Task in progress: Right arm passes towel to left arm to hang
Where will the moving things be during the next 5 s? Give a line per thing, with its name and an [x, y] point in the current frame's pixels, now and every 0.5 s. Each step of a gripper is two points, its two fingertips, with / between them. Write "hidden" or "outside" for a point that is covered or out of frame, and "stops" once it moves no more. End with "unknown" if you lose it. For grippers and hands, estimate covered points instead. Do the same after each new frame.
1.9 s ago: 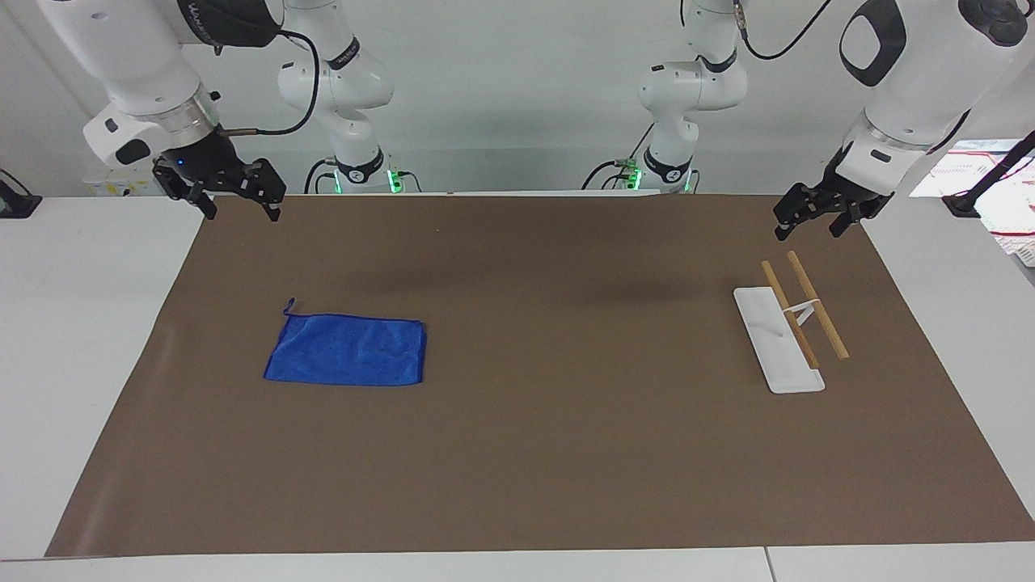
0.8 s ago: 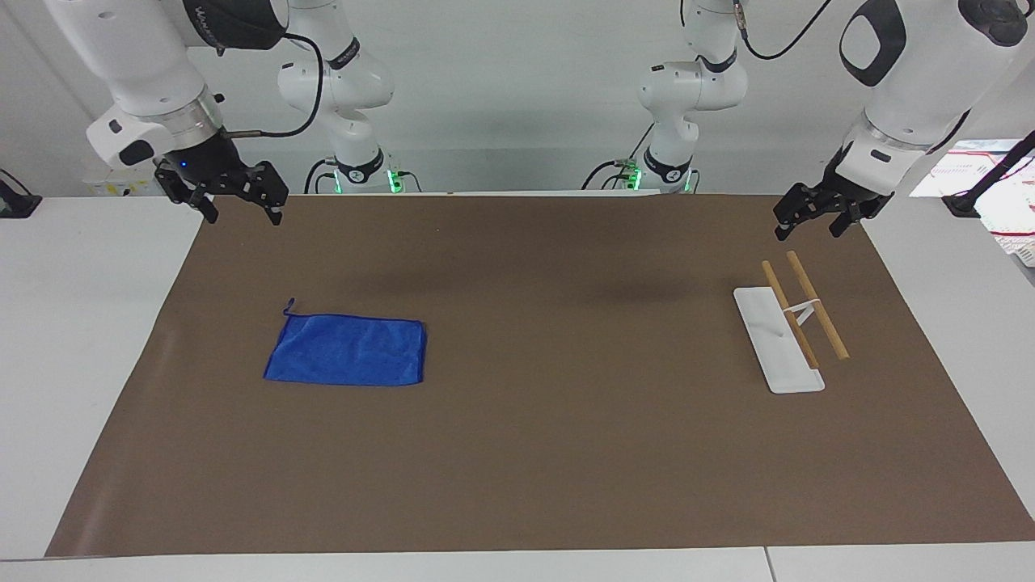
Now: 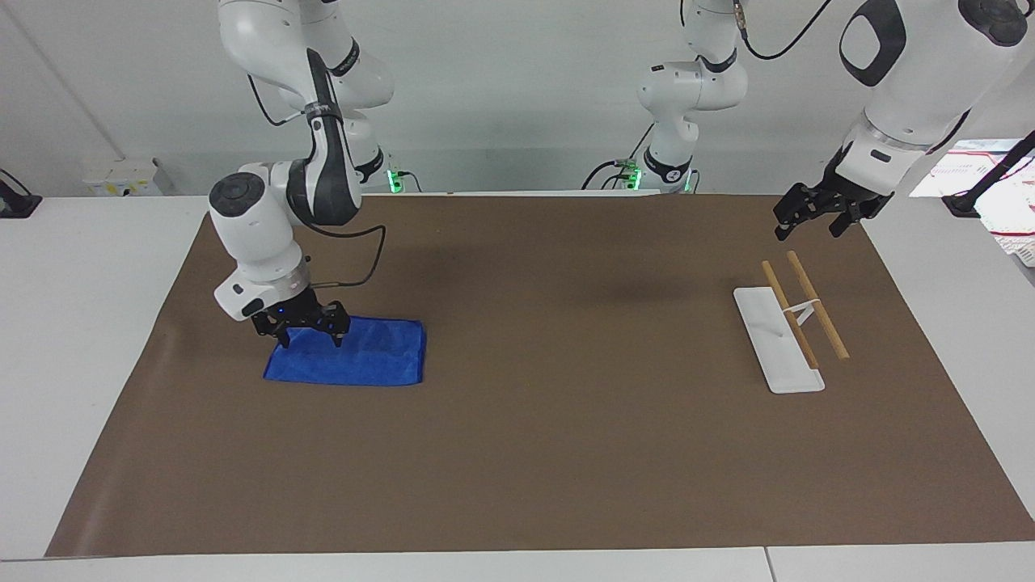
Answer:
blue towel: [346, 349] [346, 349] [346, 349] [348, 351] [343, 347] [419, 328] [538, 305] [612, 283] [635, 278] [647, 262] [649, 260]
robot's left gripper: [782, 237]/[832, 233] [782, 237]/[832, 233] [782, 237]/[832, 233] [782, 237]/[832, 233] [782, 237]/[832, 233] [782, 237]/[832, 233] [782, 237]/[832, 233] [782, 237]/[832, 233] [781, 236]/[831, 232] [752, 251]/[794, 243] [726, 285]/[739, 258]
robot's right gripper: [289, 344]/[338, 343] [297, 342]/[342, 338] [300, 347]/[343, 343] [317, 345]/[325, 345] [316, 321]/[318, 320] [403, 296]/[405, 296] [540, 288]/[541, 288] [611, 269]/[612, 270] [630, 259]/[630, 260] [648, 245]/[649, 245] [649, 243]/[650, 244]

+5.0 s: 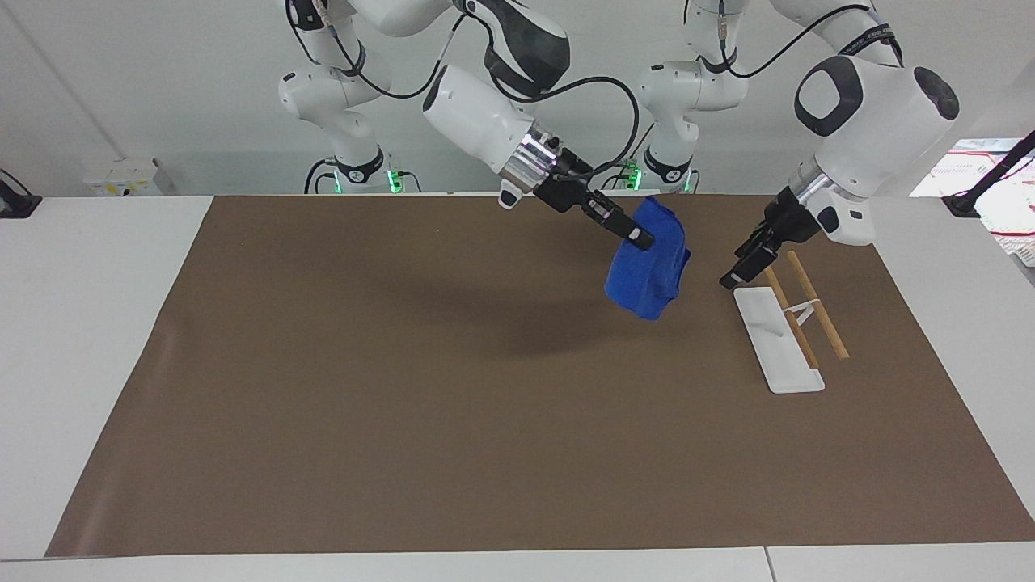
blue towel: [649, 260] [647, 262] [647, 263] [651, 265] [655, 269] [671, 286] [717, 311] [741, 314] [789, 308] [810, 303] [824, 300]
robot's left gripper: [726, 285]/[739, 258] [701, 295]/[690, 259] [689, 299]/[666, 261] [678, 300]/[663, 282] [679, 297]/[678, 296] [696, 304]/[695, 303] [721, 308]/[721, 308] [756, 310]/[756, 309] [812, 306]/[812, 305] [862, 294]/[862, 293] [888, 295]/[888, 294]
robot's right gripper: [649, 243]/[650, 244] [649, 244]/[649, 245] [648, 246]/[649, 246] [648, 247]/[649, 248] [648, 247]/[649, 248] [619, 261]/[636, 267] [508, 325]/[541, 325] [409, 343]/[448, 343] [343, 328]/[391, 329] [298, 285]/[351, 289] [232, 241]/[289, 247]

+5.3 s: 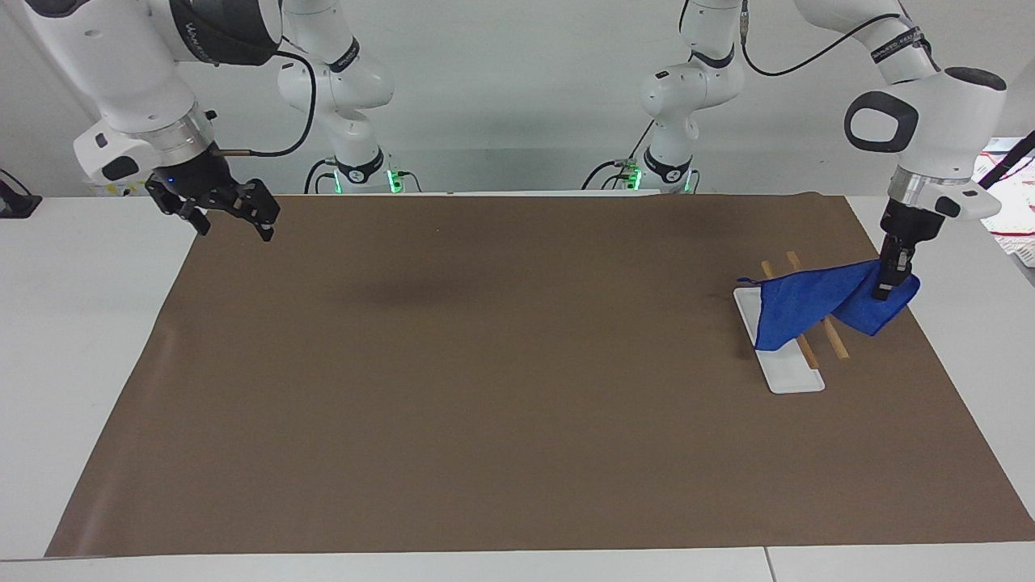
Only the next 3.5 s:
blue towel: [825, 301] [812, 304] [805, 306] stops
robot's left gripper: [880, 298]/[880, 297] [850, 299]/[850, 298] [864, 305]/[862, 290] [878, 303]/[886, 278] [821, 302]/[858, 290] [780, 269]/[829, 267] [778, 240]/[828, 242] [774, 235]/[824, 238]

